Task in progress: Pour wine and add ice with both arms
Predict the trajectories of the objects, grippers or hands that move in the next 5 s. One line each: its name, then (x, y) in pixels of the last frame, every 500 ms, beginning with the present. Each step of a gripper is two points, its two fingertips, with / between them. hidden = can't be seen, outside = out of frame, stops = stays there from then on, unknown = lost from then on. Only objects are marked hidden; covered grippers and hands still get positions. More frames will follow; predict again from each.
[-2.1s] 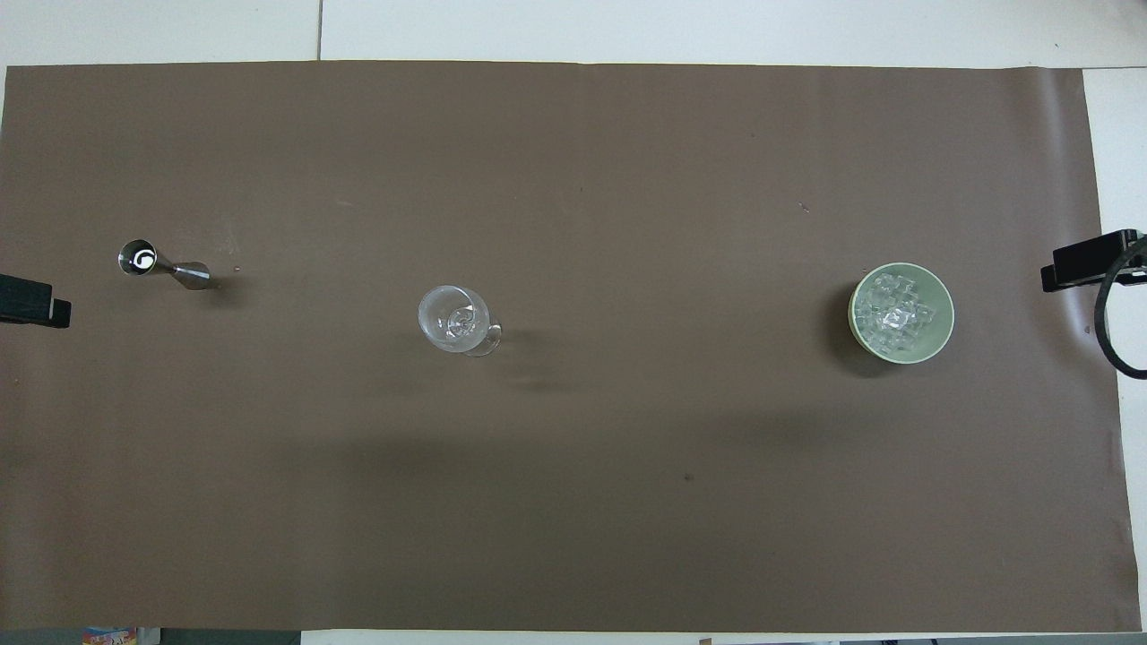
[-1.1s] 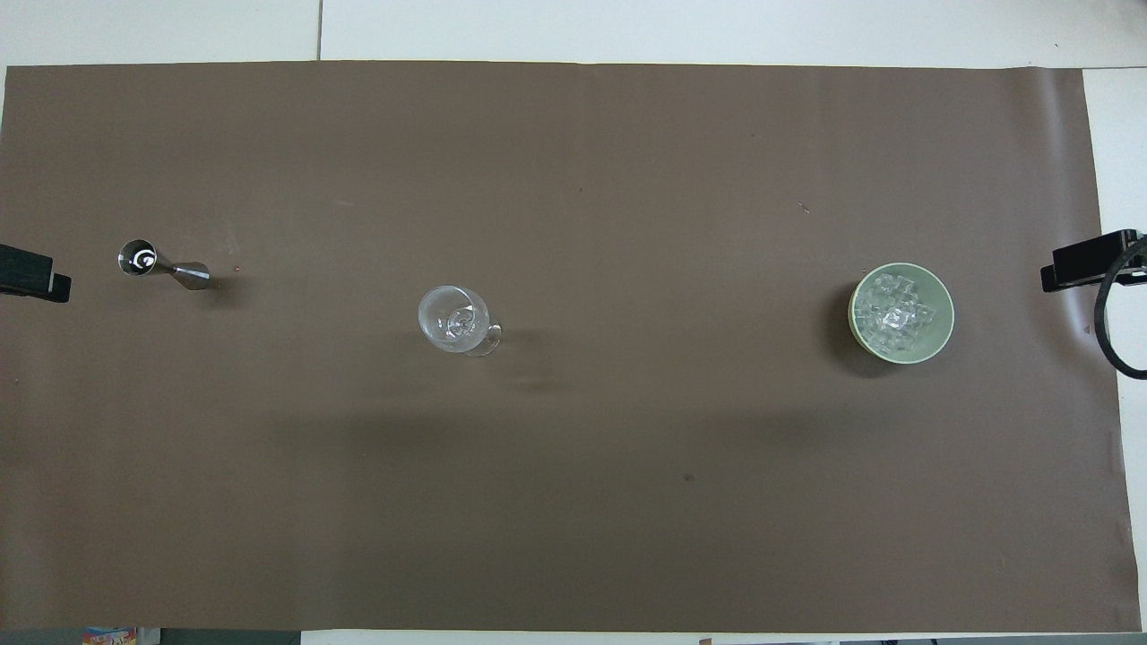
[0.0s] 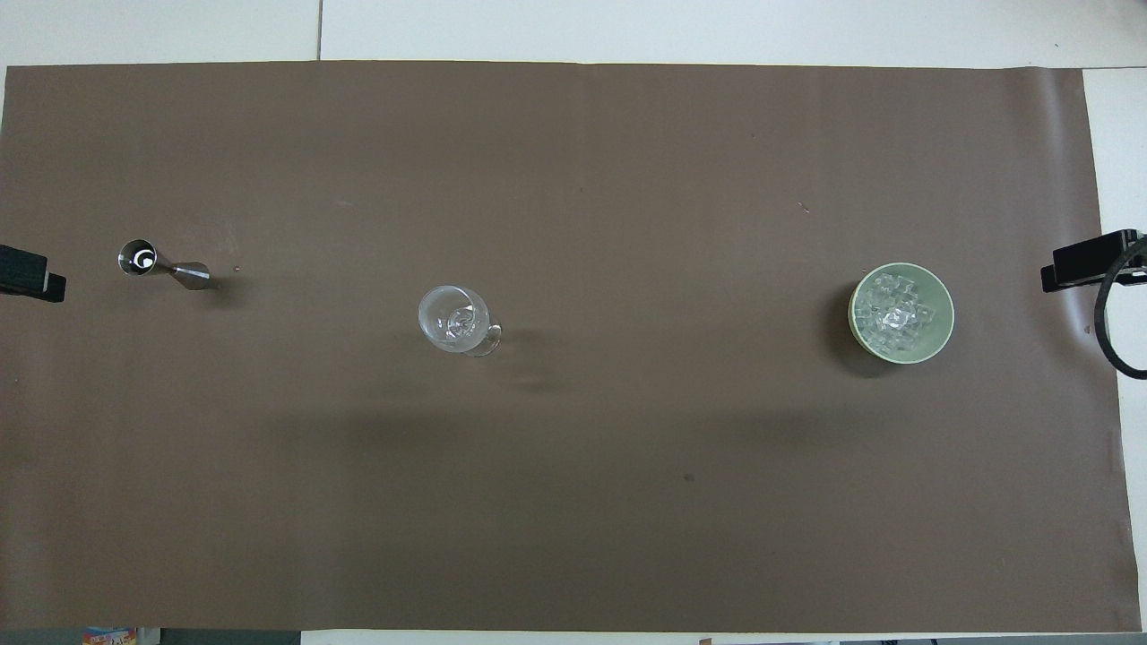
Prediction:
robot's left gripper: (52, 289)/outside (50, 290)/outside (60, 296)/outside (68, 301)/outside (68, 281)/outside (98, 221)/(41, 285) (80, 202)/(67, 277) (63, 198)/(74, 265) (106, 224)/(120, 283) (141, 249)/(152, 308) (154, 252)/(168, 309)

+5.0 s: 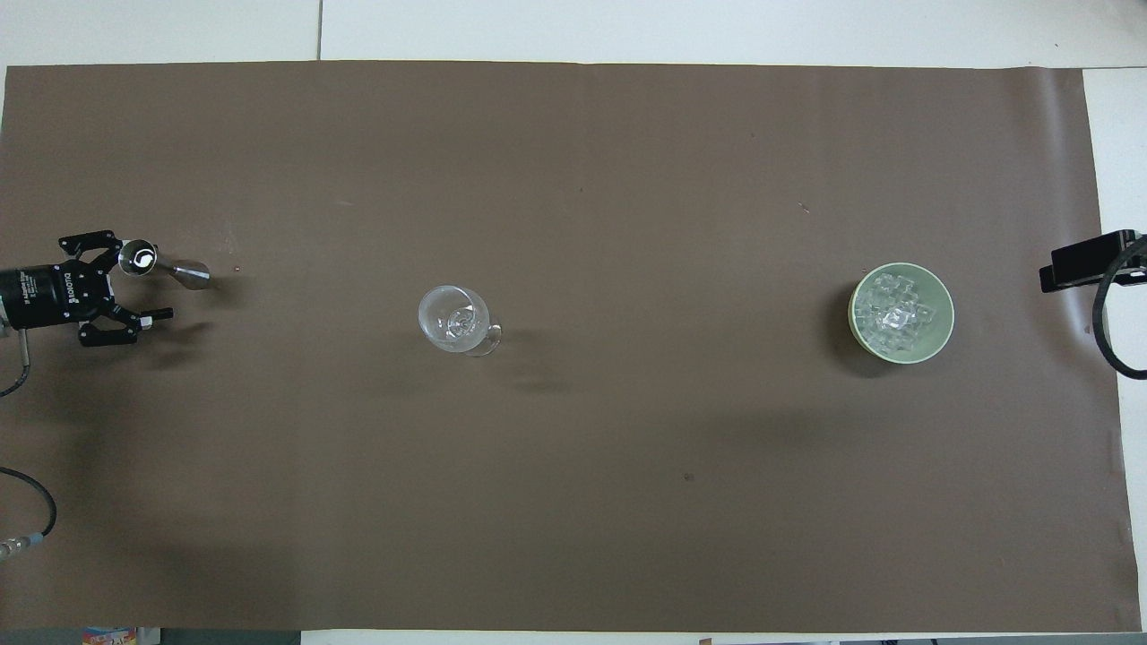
steel jigger: (161, 265) (161, 265) (161, 265) (161, 265) (161, 265) (160, 262) (154, 254) (146, 254) (141, 265) (178, 258) (265, 251)
robot's left gripper: (155, 252)/(169, 309) (152, 260)/(176, 317) (141, 244)/(173, 299) (142, 241)/(174, 295) (156, 238)/(188, 290) (164, 252)/(177, 272) (164, 252)/(172, 264) (153, 245)/(161, 257) (145, 255)/(153, 269) (180, 255)/(188, 271) (263, 240)/(270, 257)

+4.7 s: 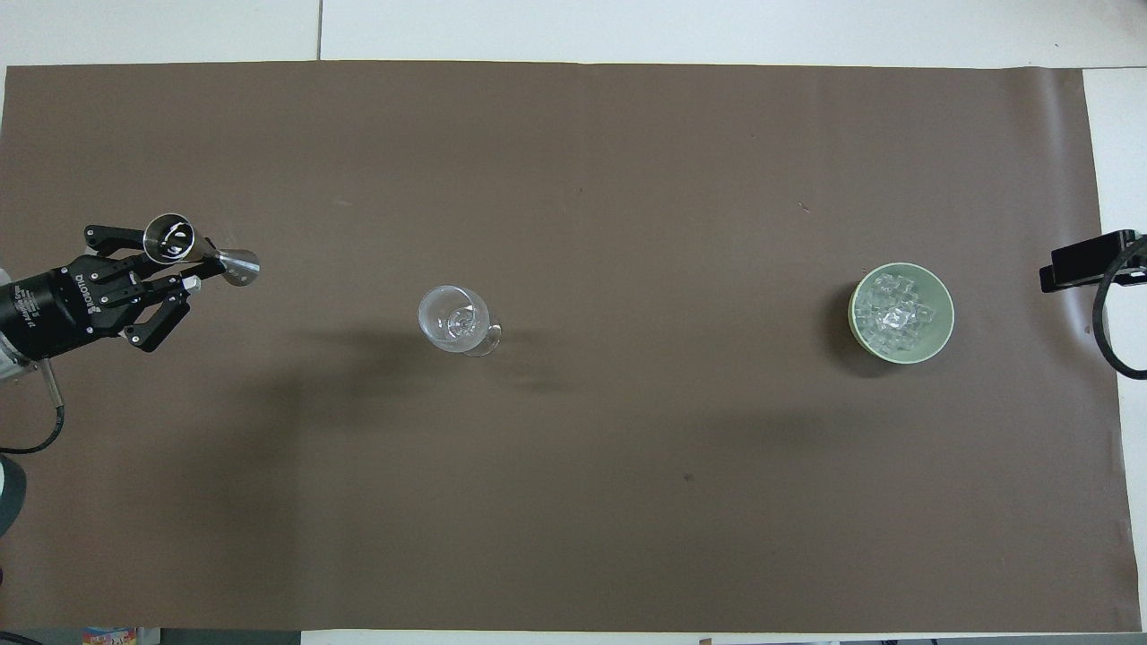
steel jigger: (197, 251) (305, 252) (380, 272) (410, 287) (412, 299) (406, 298) (406, 295) (405, 290) (400, 281) (393, 270) (401, 266)
robot's left gripper: (205, 245)/(212, 262) (306, 244)/(314, 262) (373, 262)/(378, 280) (396, 275)/(399, 293) (399, 279)/(399, 296) (389, 277)/(387, 294) (393, 274)/(388, 290) (403, 267)/(396, 282) (395, 259)/(387, 273) stops

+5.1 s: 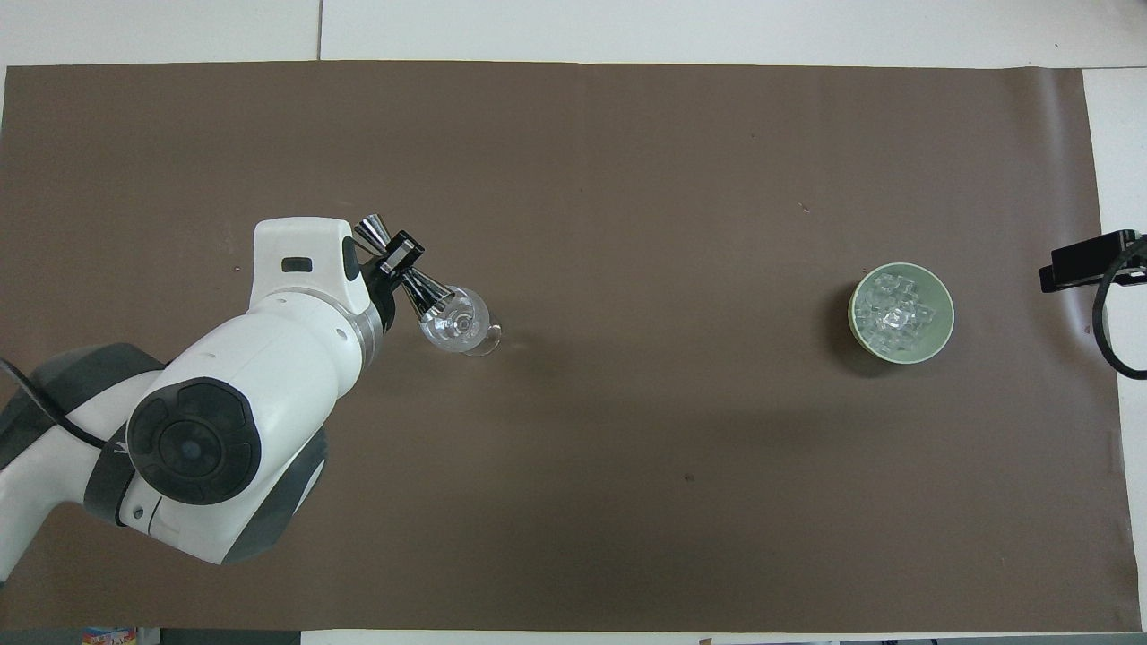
steel jigger: (403, 265) (392, 267) (384, 284) (330, 252) (223, 214) (159, 205) (146, 204) (159, 219) (168, 230) stops
robot's left gripper: (403, 255)/(392, 267) (391, 254)/(379, 267) (376, 265)/(371, 282) (314, 239)/(317, 258) (219, 218)/(226, 233) (167, 199)/(176, 212) (148, 200)/(158, 211) (164, 219)/(173, 228) (168, 225)/(180, 237) (118, 224)/(161, 264) (96, 247)/(128, 307)
robot's right gripper: outside/(1051, 279) outside/(1051, 279) outside/(1051, 279) outside/(1051, 279) outside/(1047, 281) (1085, 275)/(996, 290) (1010, 277)/(942, 309) (950, 285)/(900, 329) (929, 292)/(888, 331) (913, 298)/(882, 329) (901, 307)/(889, 318)

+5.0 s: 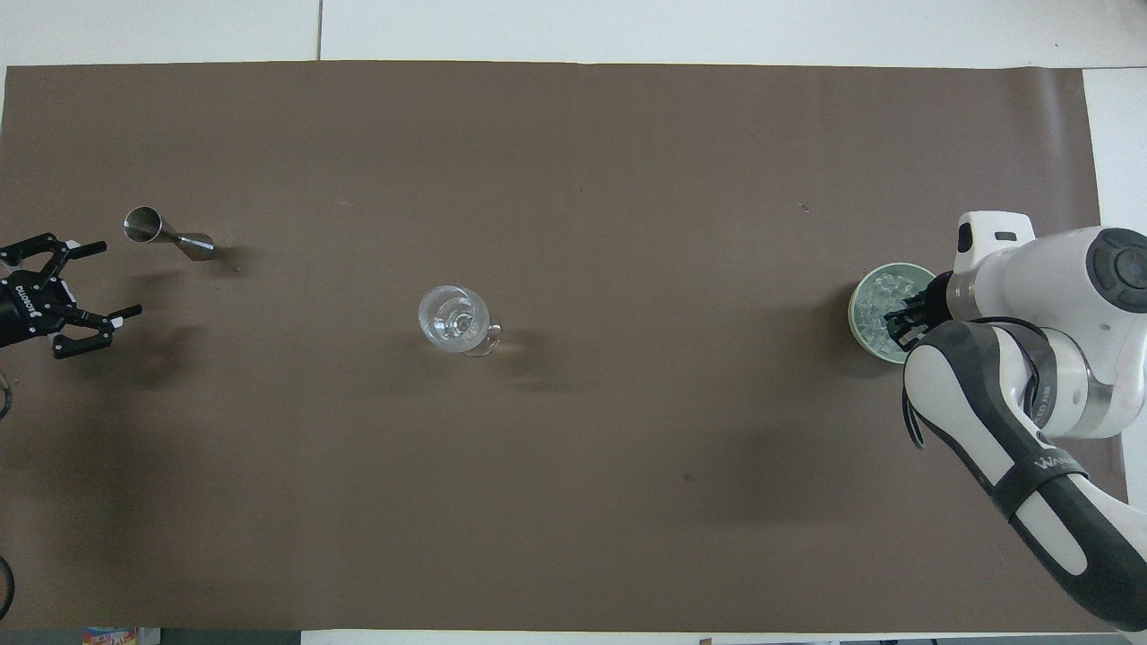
robot's left gripper: (101, 248)/(135, 305) (59, 211)/(55, 285) (147, 161)/(108, 231) (218, 186)/(132, 211) (124, 228)/(25, 246) (109, 262)/(9, 275) (113, 288)/(5, 293) (115, 311)/(6, 315) (82, 308)/outside (80, 298)/outside (81, 297)/outside
robot's right gripper: (901, 307)/(890, 318) (910, 288)/(897, 298) (888, 258)/(870, 266) (760, 244)/(738, 246) (629, 280)/(607, 279) (511, 281)/(488, 279) (437, 302)/(413, 300) (449, 300)/(426, 298) (456, 309)/(435, 308) (459, 311)/(434, 310) (469, 309)/(426, 308)

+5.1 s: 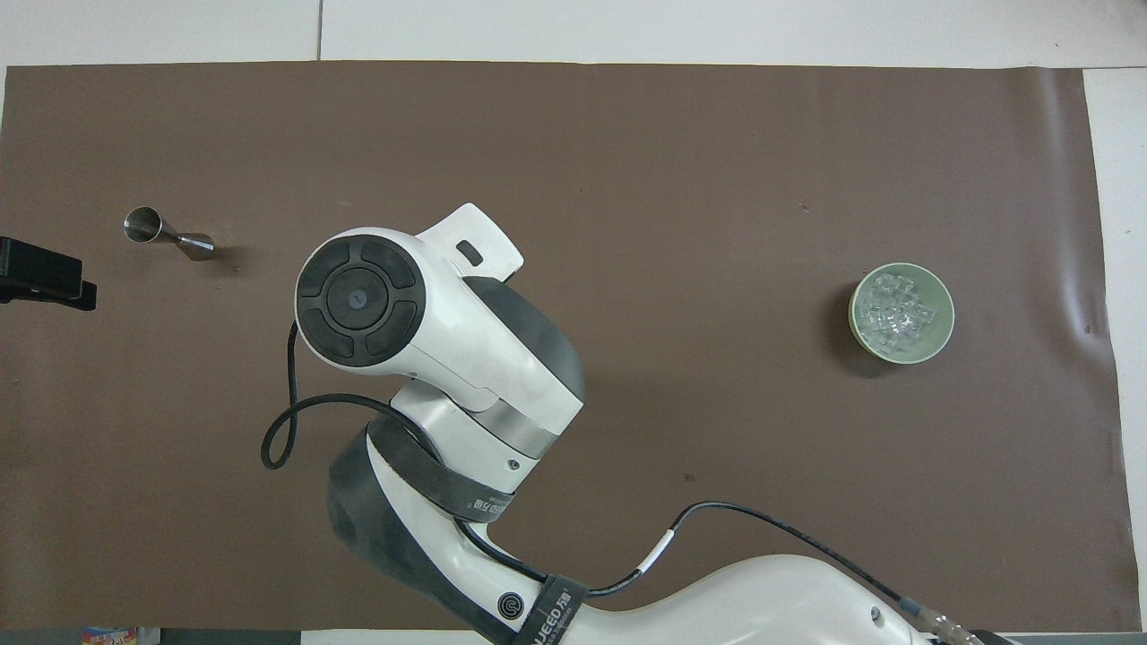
robot's left gripper: (82, 297)/outside (83, 298)/outside (91, 302)/outside (96, 303)/outside (51, 316)/outside (112, 267)/(10, 270) (125, 287)/(25, 290) (124, 289)/(23, 291) (136, 288)/(39, 290) (136, 289)/(38, 291) (138, 297)/(41, 298)
robot's right gripper: (469, 309)/(426, 307) (467, 306)/(436, 305) (634, 225)/(598, 222) (914, 188)/(837, 182) outside/(1040, 199) outside/(1041, 277) (1143, 296)/(1035, 290) (1130, 296)/(1030, 293) (1118, 285)/(1019, 282) (1089, 270)/(994, 268) (1092, 269)/(997, 268)

